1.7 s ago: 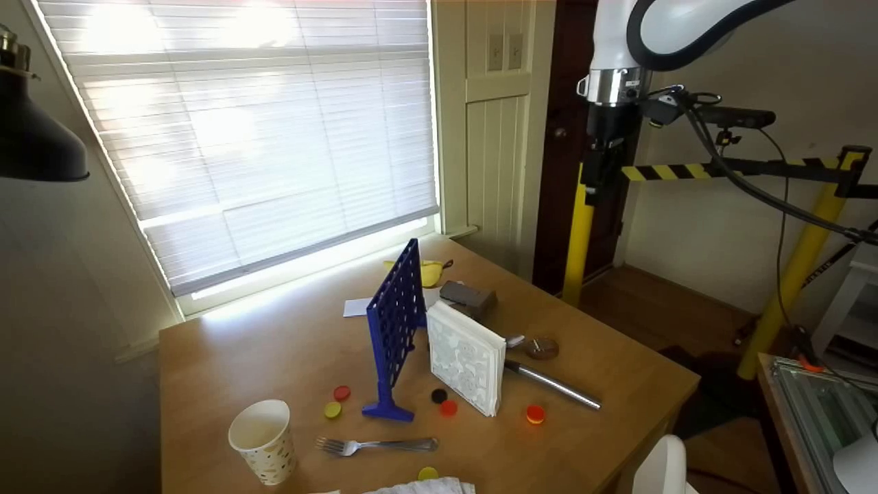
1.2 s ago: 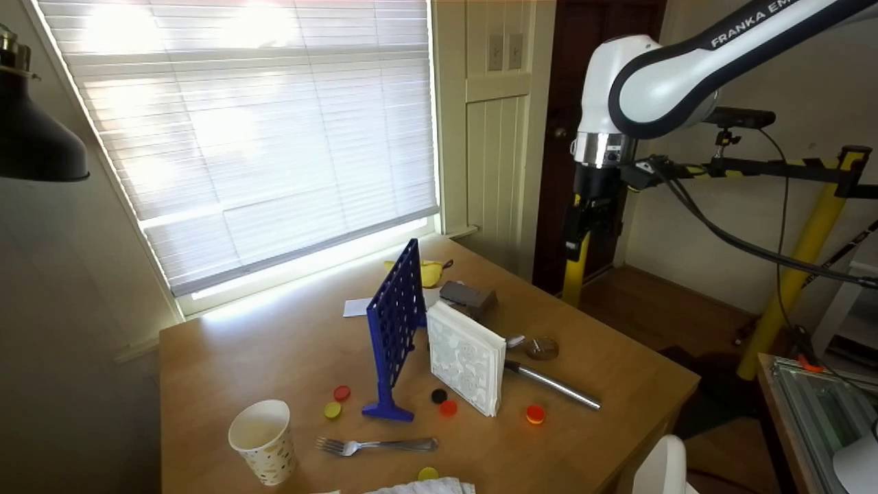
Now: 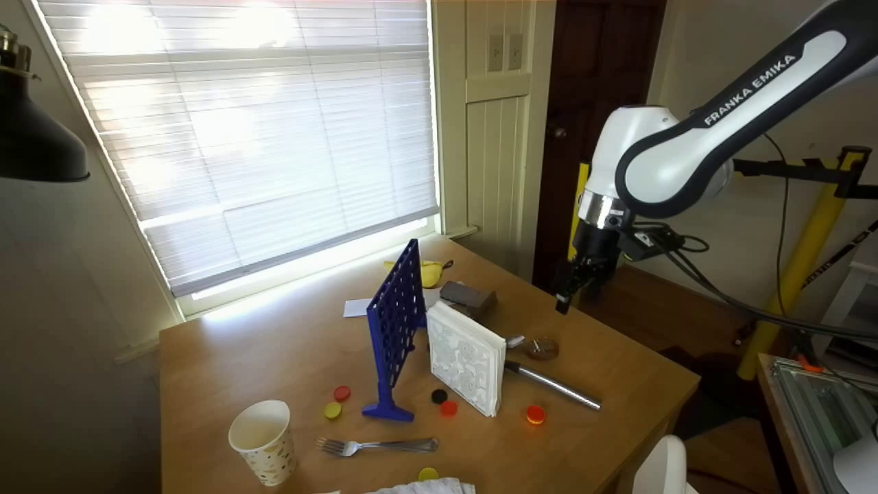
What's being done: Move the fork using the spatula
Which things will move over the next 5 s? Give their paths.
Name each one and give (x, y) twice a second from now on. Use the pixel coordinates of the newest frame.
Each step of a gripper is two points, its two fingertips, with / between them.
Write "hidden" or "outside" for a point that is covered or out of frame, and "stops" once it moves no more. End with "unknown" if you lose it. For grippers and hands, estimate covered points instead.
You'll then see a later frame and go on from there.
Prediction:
black spatula with steel handle: (519, 368) (519, 368) (519, 368) (519, 368) (519, 368) (520, 366) (530, 366) (542, 346) (590, 312) (692, 319) (685, 340)
gripper: (589, 299)/(562, 310) (599, 340)/(580, 360) (588, 355)/(575, 380) (564, 358)/(550, 378) (553, 367)/(545, 377) (553, 374)/(543, 387) (547, 375)/(543, 381) (570, 364)/(566, 369) (608, 312)/(604, 314) (742, 312)/(750, 315) (752, 341)/(763, 338)

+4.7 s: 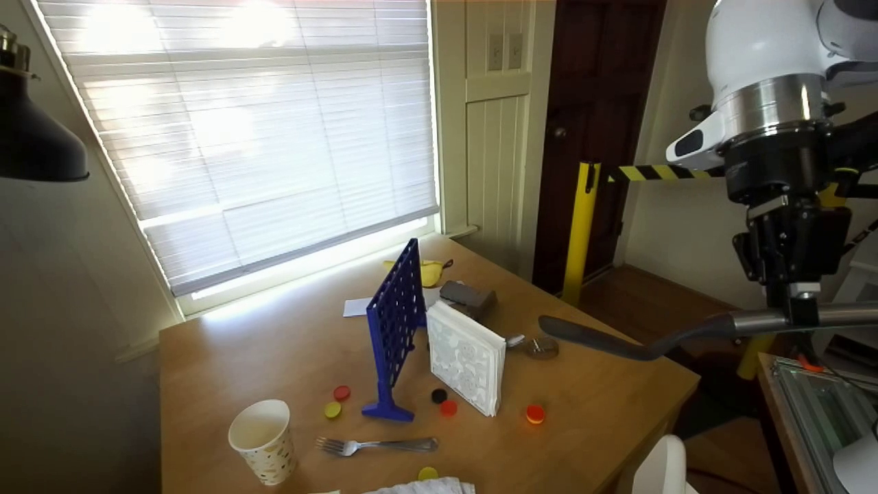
black spatula with steel handle: (744, 327) (634, 352) (561, 379) (486, 410) (425, 438) (401, 455) (403, 466) (409, 470) (399, 465) (386, 461) (385, 468)
gripper: (780, 321)/(794, 323) (677, 356)/(680, 351) (593, 387)/(588, 383) (539, 416)/(530, 411) (454, 451)/(443, 448) (430, 472)/(419, 470) (432, 478)/(420, 476) (438, 484)/(426, 482) (430, 483)/(418, 480) (403, 471)/(390, 466) (409, 488)/(396, 484)

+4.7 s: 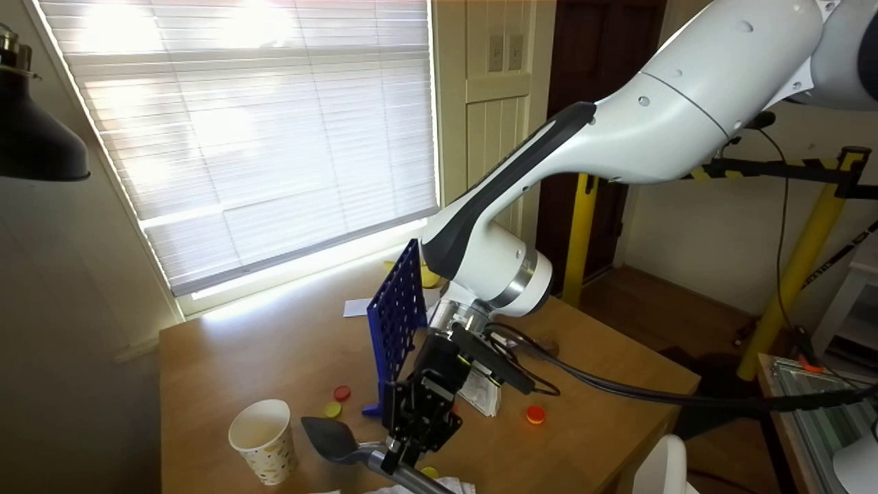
black spatula with steel handle: (384, 462) (385, 473) (410, 483) (455, 483) (493, 483) (518, 479) (541, 454) (581, 379) (604, 306) (534, 257) (546, 270)
silver fork: (377, 446) (377, 446) (392, 450) (436, 450) (471, 452) (492, 453) (502, 454) stops
gripper: (404, 477)/(391, 473) (410, 491)/(397, 487) outside outside outside outside/(548, 493) (585, 483)/(572, 481) (656, 401)/(648, 400) (628, 311)/(621, 310) (560, 275)/(552, 275) (573, 288)/(565, 289)

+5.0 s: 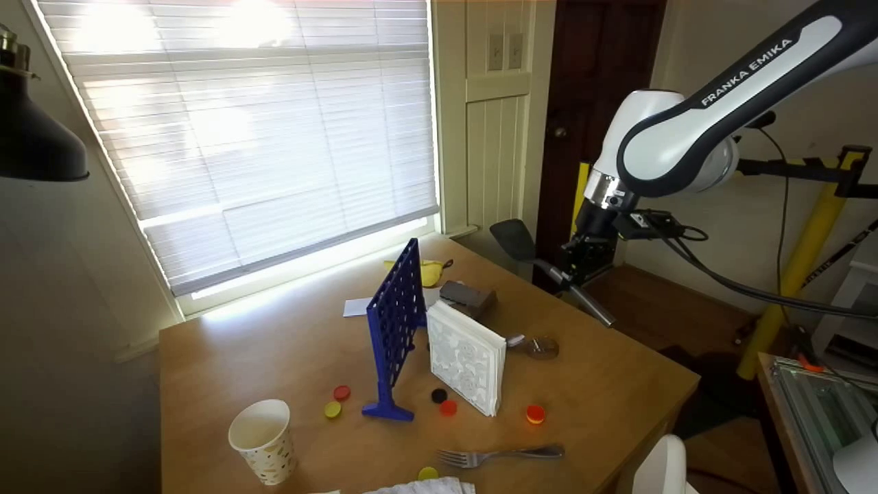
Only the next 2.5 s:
black spatula with steel handle: (546, 270) (547, 283) (546, 294) (542, 303) (539, 309) (538, 310)
gripper: (573, 288)/(565, 289) (574, 297)/(567, 298) (569, 314)/(563, 317) (567, 321)/(561, 324) (561, 320)/(551, 326) (562, 310)/(538, 321)

